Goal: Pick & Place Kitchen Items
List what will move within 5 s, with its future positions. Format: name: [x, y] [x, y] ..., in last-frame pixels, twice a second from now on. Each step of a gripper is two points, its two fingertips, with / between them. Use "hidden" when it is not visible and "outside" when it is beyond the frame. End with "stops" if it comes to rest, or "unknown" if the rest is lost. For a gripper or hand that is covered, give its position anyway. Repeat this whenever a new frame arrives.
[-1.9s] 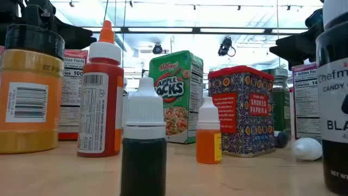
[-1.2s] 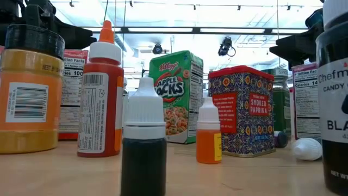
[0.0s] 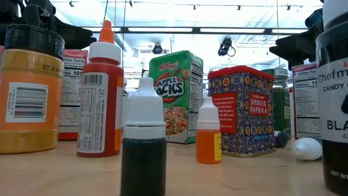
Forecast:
robot's left gripper: [97, 41]/[93, 35] [97, 41]/[93, 35] [97, 40]/[92, 33] [97, 39]/[92, 30] [97, 40]/[94, 30] [93, 13]/outside [105, 7]/outside [116, 23]/[105, 14] [107, 35]/[86, 22] [104, 45]/[86, 38] [102, 68]/[81, 63]
robot's right gripper: [275, 44]/[269, 51] [275, 44]/[269, 51] [275, 44]/[269, 51] [276, 46]/[269, 50] [277, 17]/[270, 27] [272, 16]/[267, 29] [259, 27]/[255, 40] [261, 11]/[255, 22] [256, 21]/[253, 31] [258, 14]/[255, 25] [258, 14]/[255, 25]

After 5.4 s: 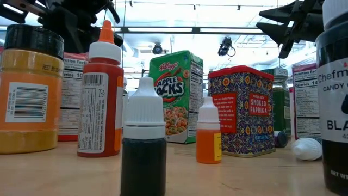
red Froot Loops cereal box: [71, 96] [104, 62] [136, 28] [123, 74] [123, 97] hidden hidden hidden hidden hidden hidden
robot's left gripper: [88, 73]/[78, 71] [91, 46]/[90, 46] [134, 5]/[134, 5] [127, 53]/[127, 53] [125, 76]/[125, 76] [115, 89]/[116, 89] [112, 89]/[114, 89] [116, 79]/[120, 80] [122, 52]/[124, 48] [124, 44]/[124, 39] [124, 45]/[123, 39]
robot's right gripper: [258, 15]/[255, 25] [258, 15]/[255, 25] [258, 15]/[255, 25] [258, 15]/[255, 25] [258, 15]/[255, 25] [258, 15]/[255, 25] [258, 15]/[255, 25] outside/[257, 7] outside outside/[202, 0] [298, 49]/[290, 57]

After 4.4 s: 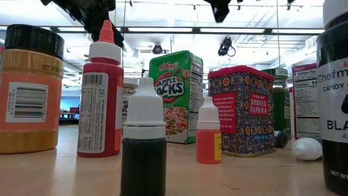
purple cereal box: [314, 102] [314, 102] [315, 102] [315, 101] [317, 100] [322, 100] stops
robot's right gripper: outside [280, 39]/[273, 47] [317, 74]/[304, 80] [297, 80]/[295, 80] [308, 74]/[298, 80] [320, 73]/[308, 78] [313, 77]/[312, 77] [308, 68]/[308, 68] [308, 62]/[305, 64] [321, 65]/[314, 72] [328, 78]/[322, 83]

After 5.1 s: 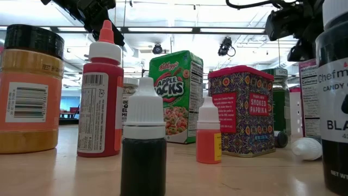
purple cereal box: [321, 100] [302, 72] [231, 28] [170, 32] hidden hidden hidden hidden hidden hidden hidden
robot's left gripper: [124, 44]/[123, 39] [124, 44]/[124, 39] [125, 44]/[124, 39] [126, 42]/[125, 37] [126, 43]/[125, 37] [126, 43]/[125, 37] [126, 43]/[125, 37] [130, 56]/[129, 52] [138, 39]/[133, 33] [139, 43]/[136, 39] [139, 43]/[138, 40]
robot's right gripper: [326, 78]/[322, 81] [307, 59]/[306, 60] [240, 13]/[240, 13] [175, 17]/[175, 17] [165, 82]/[165, 82] [166, 92]/[168, 93] [154, 79]/[158, 81] [158, 51]/[159, 53] [166, 45]/[165, 48] [160, 55]/[160, 61] [162, 66]/[162, 73]

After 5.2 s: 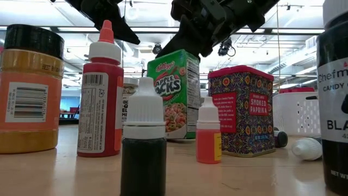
green Apple Jacks cereal box: [173, 95] [174, 95] [176, 96] [174, 86] [170, 59] [164, 52] [156, 76] [166, 90] [166, 92] [167, 98] [167, 105]
robot's right gripper: [159, 59]/[159, 66] [166, 63]/[166, 69] [170, 72]/[169, 77] [168, 69]/[168, 69] [175, 22]/[175, 22] [172, 51]/[172, 51] [171, 73]/[171, 73] [179, 67]/[179, 67] [181, 74]/[181, 74] [179, 84]/[179, 84] [177, 88]/[178, 89]

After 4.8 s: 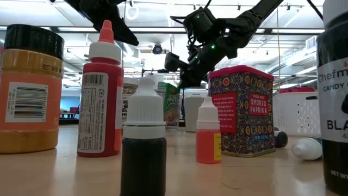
red cereal box: [10, 94] [10, 94] [10, 94] [10, 94] [10, 94] [10, 94] [10, 94] [10, 94] [10, 94] [14, 73] [113, 34]
robot's left gripper: [138, 44]/[136, 41] [140, 42]/[138, 39] [138, 41]/[137, 37] [115, 43]/[106, 40] [69, 46]/[51, 39] [31, 56]/[4, 46] [28, 59]/outside [27, 59]/outside [1, 61]/outside [28, 34]/[27, 33] [113, 8]/[113, 8]
robot's right gripper: [178, 88]/[178, 88] [175, 85]/[180, 86] [160, 38]/[163, 41] [179, 36]/[180, 39] [177, 34]/[177, 36] [175, 39]/[175, 40] [173, 37]/[173, 38] [171, 34]/[172, 35] [170, 33]/[170, 34] [166, 21]/[165, 24] [166, 18]/[165, 21]

